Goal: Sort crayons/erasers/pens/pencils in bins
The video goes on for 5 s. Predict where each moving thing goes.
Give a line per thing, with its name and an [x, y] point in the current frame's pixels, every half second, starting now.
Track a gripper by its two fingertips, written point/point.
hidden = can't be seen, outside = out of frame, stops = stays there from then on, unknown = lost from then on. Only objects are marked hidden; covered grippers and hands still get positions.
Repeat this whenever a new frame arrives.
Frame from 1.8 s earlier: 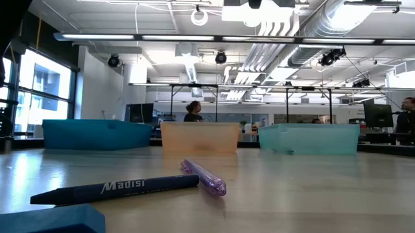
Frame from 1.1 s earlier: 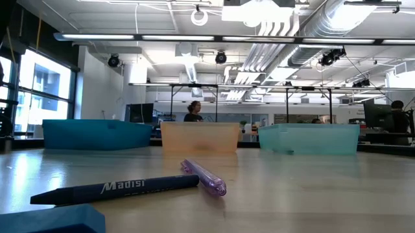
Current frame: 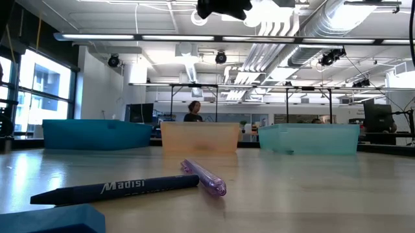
dark blue crayon: [117, 190] [117, 190] [117, 190] [117, 190] [117, 190] [117, 190] [117, 190] [117, 190] [115, 188] [109, 185] [104, 182]
robot's left gripper: [246, 17]/[250, 9] [238, 29]/[242, 21] [209, 37]/[214, 28] [190, 28]/[195, 15] [150, 3]/outside outside outside [130, 78]/[145, 62] [146, 156]/[165, 149] [116, 192]/[123, 199] [112, 201]/[112, 203]

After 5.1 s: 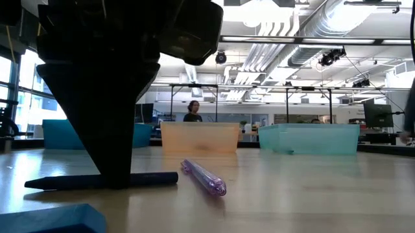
robot's left gripper: [112, 203]/[112, 204] [125, 177]/[125, 177] [200, 41]/[200, 40] outside outside outside outside outside outside outside outside

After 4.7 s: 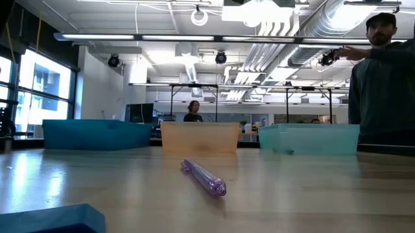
dark blue crayon: hidden hidden [312, 58] [309, 82] [306, 103] [302, 123] hidden hidden hidden hidden hidden
robot's left gripper: outside outside [180, 39]/[178, 29] [193, 54]/[197, 47] [209, 52]/[216, 44] [210, 52]/[217, 44] [210, 52]/[217, 43] [210, 50]/[217, 41] [209, 50]/[217, 37] [210, 43]/[205, 28] [201, 51]/[187, 43]
robot's right gripper: outside outside [304, 52]/[305, 52] [300, 74]/[301, 74] [298, 101]/[298, 101] [298, 119]/[298, 120] [298, 130]/[298, 131] [296, 131]/[300, 132] [295, 112]/[299, 114] [290, 79]/[294, 83] [287, 71]/[293, 76]

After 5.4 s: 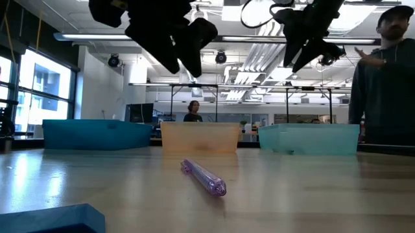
translucent purple pen: [204, 177] [204, 177] [204, 177] [204, 177] [214, 176] [223, 169] [224, 143] [239, 100] [238, 16] [205, 16] [180, 41]
robot's left gripper: [195, 75]/[176, 71] [200, 108]/[173, 108] [202, 147]/[173, 152] [201, 171]/[169, 176] [181, 180]/[165, 182] [173, 181]/[168, 181] [172, 165]/[166, 164] [197, 116]/[193, 114] [237, 23]/[235, 19] [228, 2]/outside [184, 40]/[184, 38]
robot's right gripper: [285, 68]/[293, 73] [284, 65]/[292, 70] [284, 65]/[292, 70] [284, 65]/[292, 70] [284, 65]/[292, 70] [284, 65]/[292, 70] [284, 65]/[292, 70] [287, 53]/[294, 59] [291, 37]/[297, 44] stops

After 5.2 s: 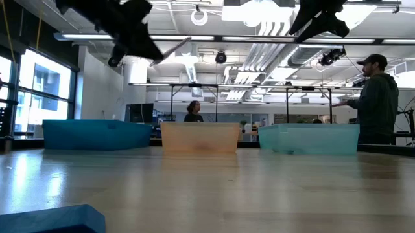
translucent purple pen: [171, 51] [149, 78] [128, 105] [115, 121] hidden hidden hidden hidden hidden hidden hidden
robot's left gripper: [165, 57]/[166, 56] [130, 86]/[132, 85] [104, 106]/[106, 106] [101, 123]/[102, 123] [100, 125]/[102, 125] [99, 124]/[104, 125] [121, 97]/[126, 95] [130, 59]/[132, 52] [104, 60]/[105, 54] [95, 58]/[97, 51] [81, 51]/[84, 42]
robot's right gripper: [291, 36]/[296, 43] [291, 36]/[296, 43] [290, 36]/[296, 43] [289, 35]/[295, 42] [288, 36]/[294, 44] [280, 23]/[286, 33] outside outside outside outside outside

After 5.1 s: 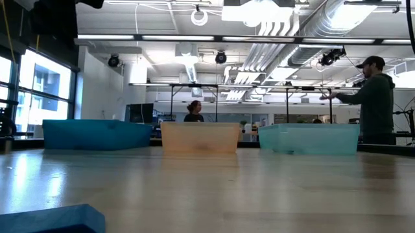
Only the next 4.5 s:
blue eraser: [53, 221] [53, 221] [53, 221] [53, 221] [53, 221] [53, 221] [53, 221] [54, 221] [58, 220] [68, 215]
robot's left gripper: [74, 49]/[77, 39] [50, 51]/[51, 41] [47, 51]/[48, 41] [40, 56]/[39, 48] [29, 62]/[27, 60] [33, 62]/[31, 60] [36, 62]/[35, 60] [36, 62]/[34, 60] [12, 56]/[6, 50] [13, 42]/[7, 33]
robot's right gripper: outside outside outside outside outside/[107, 2] outside/[43, 92] outside/[79, 217] outside/[103, 224] outside [116, 213]/[122, 204]

